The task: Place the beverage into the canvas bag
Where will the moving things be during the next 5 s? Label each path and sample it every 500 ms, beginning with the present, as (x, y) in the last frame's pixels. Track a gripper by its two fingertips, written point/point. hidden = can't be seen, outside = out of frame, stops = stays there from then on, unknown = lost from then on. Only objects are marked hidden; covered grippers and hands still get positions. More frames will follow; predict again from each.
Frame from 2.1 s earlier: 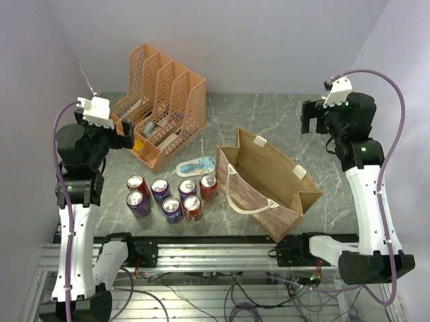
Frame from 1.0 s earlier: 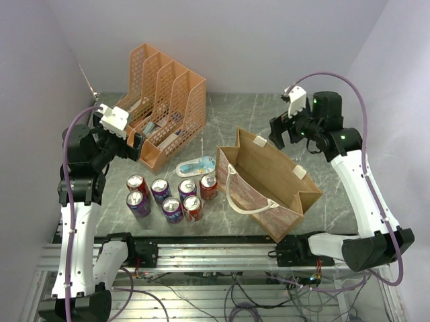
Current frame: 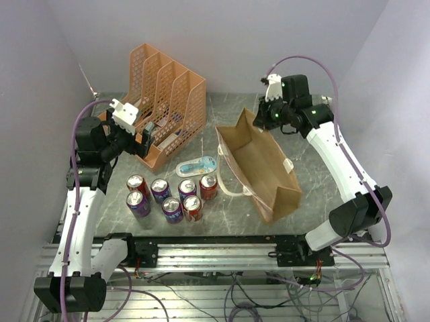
brown canvas bag: (259, 166) (256, 153) (252, 153) (254, 155) stops
red soda can: (208, 187) (208, 187) (208, 187) (208, 187) (208, 187) (208, 187) (208, 187) (208, 187) (208, 187) (206, 180) (207, 149)
left gripper: (143, 156)/(148, 133) (146, 157)/(151, 133) (148, 157)/(152, 133) (148, 159)/(153, 134) (148, 164)/(154, 139) (141, 162)/(144, 135) (135, 160)/(132, 132) (134, 163)/(132, 134) (132, 164)/(130, 135) (133, 164)/(132, 136) (141, 159)/(142, 132)
right gripper: (257, 125)/(263, 128) (266, 111)/(271, 114) (263, 111)/(268, 115) (263, 116)/(269, 118) (266, 111)/(283, 114) (217, 136)/(235, 144) (201, 176)/(217, 176) (199, 186)/(219, 186) (199, 188)/(219, 188) (198, 180)/(218, 182) (204, 146)/(221, 157)

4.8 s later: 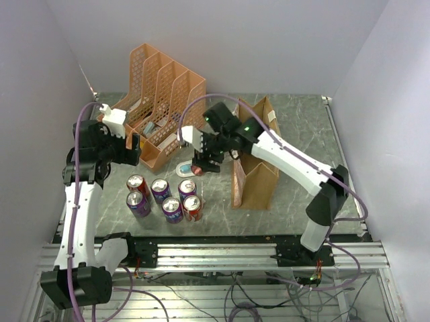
brown canvas bag: (255, 155) (255, 155) (255, 155) (255, 155) (255, 162) (255, 170) (254, 172) (253, 171) (253, 169) (254, 168) (256, 167)
red soda can: (201, 165) (219, 115) (242, 119) (257, 126) (262, 135) (261, 146) (252, 150) stops
left gripper: (136, 164)/(136, 136) (152, 148)/(154, 122) (201, 135)/(197, 108) (237, 128)/(229, 102) (237, 138)/(232, 120) (236, 147)/(234, 136) (234, 150)/(232, 140) (230, 149)/(228, 140) stops
right gripper: (196, 164)/(216, 169) (223, 109)/(232, 130) (241, 111)/(251, 133) (253, 116)/(263, 137) (259, 126)/(270, 146) (258, 135)/(270, 155) (246, 139)/(259, 156) (240, 138)/(254, 155) (239, 137)/(252, 152) (239, 139)/(253, 153) (240, 142)/(254, 156)

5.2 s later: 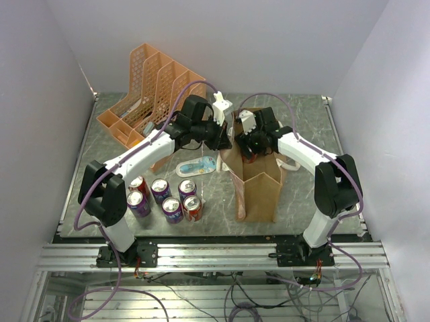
left gripper: (230, 148)/(228, 140) (230, 148)/(228, 140) (230, 148)/(228, 140) (230, 149)/(228, 140) (230, 149)/(229, 141) (231, 149)/(229, 138) (227, 151)/(224, 127) (187, 147)/(184, 122) (148, 144)/(143, 117) (140, 143)/(134, 115) (139, 144)/(133, 116)
right gripper: (240, 143)/(254, 157) (239, 142)/(252, 156) (239, 144)/(251, 155) (237, 147)/(254, 154) (237, 145)/(253, 154) (239, 136)/(251, 149) (241, 128)/(252, 138) (214, 147)/(229, 155) (188, 166)/(205, 172) (176, 184)/(196, 189) (175, 187)/(195, 192)

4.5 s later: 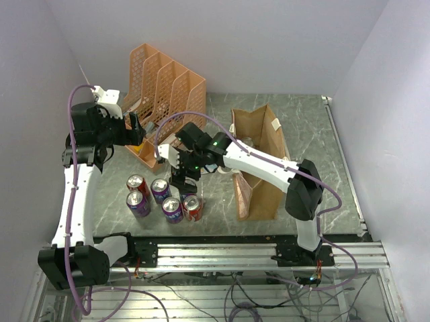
purple soda can: (188, 191) (188, 191) (188, 191) (189, 183) (191, 172) (213, 163) (236, 154) (255, 148) (253, 158) (253, 165) (250, 167)
left gripper: (140, 143)/(134, 115) (139, 144)/(133, 116) (138, 145)/(132, 117) (138, 145)/(132, 117) (139, 144)/(132, 116) (172, 144)/(165, 116) (206, 143)/(198, 117) (234, 143)/(227, 120) (233, 146)/(228, 133) (234, 146)/(230, 137) (234, 147)/(230, 139)
right gripper: (175, 185)/(195, 190) (175, 187)/(195, 192) (175, 189)/(195, 193) (177, 179)/(198, 186) (181, 165)/(200, 175) (205, 156)/(223, 168) (230, 146)/(247, 162) (251, 139)/(266, 159) (246, 148)/(261, 165) (245, 156)/(259, 171) (242, 158)/(256, 171)

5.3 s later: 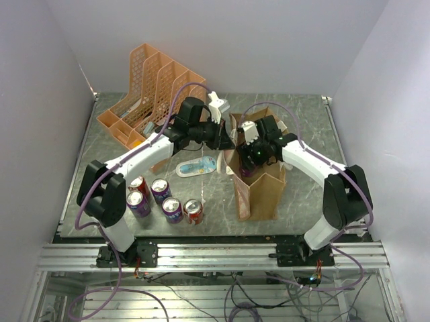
left gripper: (233, 148)/(230, 140) (231, 148)/(228, 140) (231, 149)/(227, 141) (230, 149)/(227, 141) (229, 149)/(226, 141) (228, 150)/(224, 138) (228, 152)/(221, 130) (190, 133)/(177, 111) (147, 139)/(139, 113) (132, 141)/(122, 113) (126, 142)/(116, 114)
right gripper: (240, 157)/(254, 169) (239, 156)/(253, 168) (238, 157)/(254, 168) (236, 157)/(255, 167) (237, 153)/(254, 165) (238, 143)/(251, 157) (236, 130)/(249, 143) (213, 137)/(229, 148) (186, 157)/(204, 163) (191, 185)/(212, 187) (195, 209)/(218, 208)

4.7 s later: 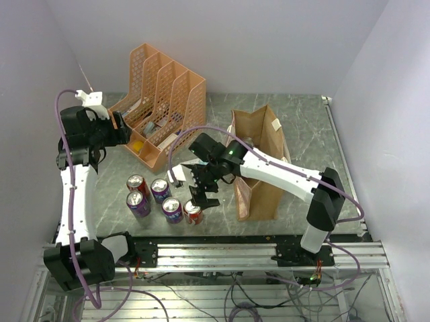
red soda can: (193, 211) (193, 211) (193, 211) (194, 212) (196, 199) (200, 166) (217, 137) (243, 130) (263, 144) (272, 155) (270, 153)
left gripper: (127, 142)/(118, 113) (126, 143)/(115, 115) (127, 142)/(115, 114) (127, 142)/(115, 114) (132, 140)/(121, 113) (158, 132)/(146, 107) (187, 128)/(175, 104) (209, 132)/(199, 111) (226, 143)/(219, 127) (235, 149)/(231, 138) (235, 149)/(232, 140)
right gripper: (196, 203)/(218, 203) (194, 214)/(218, 213) (189, 213)/(212, 213) (187, 213)/(209, 213) (190, 197)/(211, 200) (199, 161)/(217, 172) (218, 132)/(233, 151) (240, 126)/(255, 146) (255, 136)/(270, 156) (262, 145)/(277, 165) (259, 142)/(273, 160)

